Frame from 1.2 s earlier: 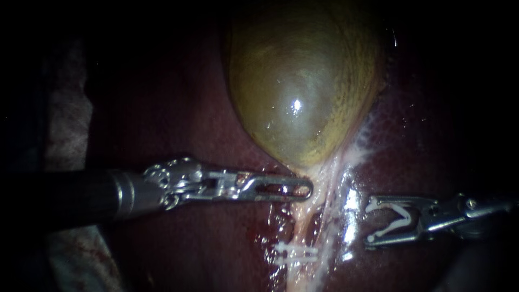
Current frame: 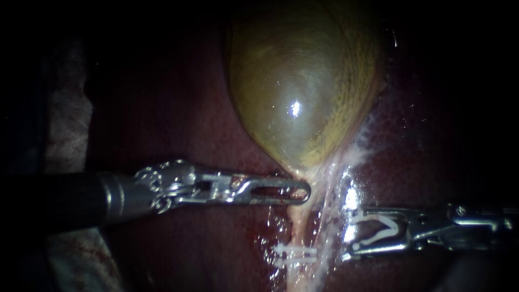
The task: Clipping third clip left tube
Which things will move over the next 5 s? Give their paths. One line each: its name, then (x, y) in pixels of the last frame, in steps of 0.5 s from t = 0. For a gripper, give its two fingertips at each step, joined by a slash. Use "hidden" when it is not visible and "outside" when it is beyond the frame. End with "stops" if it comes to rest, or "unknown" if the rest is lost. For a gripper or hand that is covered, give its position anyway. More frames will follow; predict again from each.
white surgical clip: (375, 230) (358, 229) (341, 228) (324, 226) (311, 225) (303, 225) (299, 225) (297, 225) (287, 225) (279, 228) (274, 227)
pale cystic duct tube: (298, 231) (294, 232) (290, 233) (286, 233) (285, 234) (284, 234) (284, 234) (284, 234) (282, 234) stops
left gripper: (310, 191)/(307, 195) (304, 192)/(302, 196) (298, 194)/(296, 198) (295, 195)/(292, 199) stops
right gripper: (349, 212)/(342, 257) (335, 213)/(326, 251) (320, 214)/(310, 244) (305, 213)/(294, 240) (294, 213)/(283, 238) (287, 213)/(275, 238) (284, 213)/(272, 237) (282, 213)/(271, 237) (272, 214)/(260, 238) (267, 216)/(253, 240) (262, 216)/(248, 239)

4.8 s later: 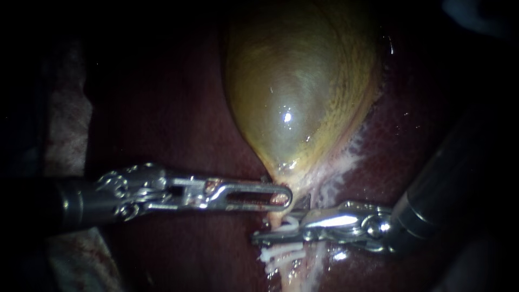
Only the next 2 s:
right gripper: (265, 216)/(251, 239) (256, 217)/(243, 238) (256, 220)/(246, 236) (256, 223)/(249, 234) (255, 225)/(251, 232)

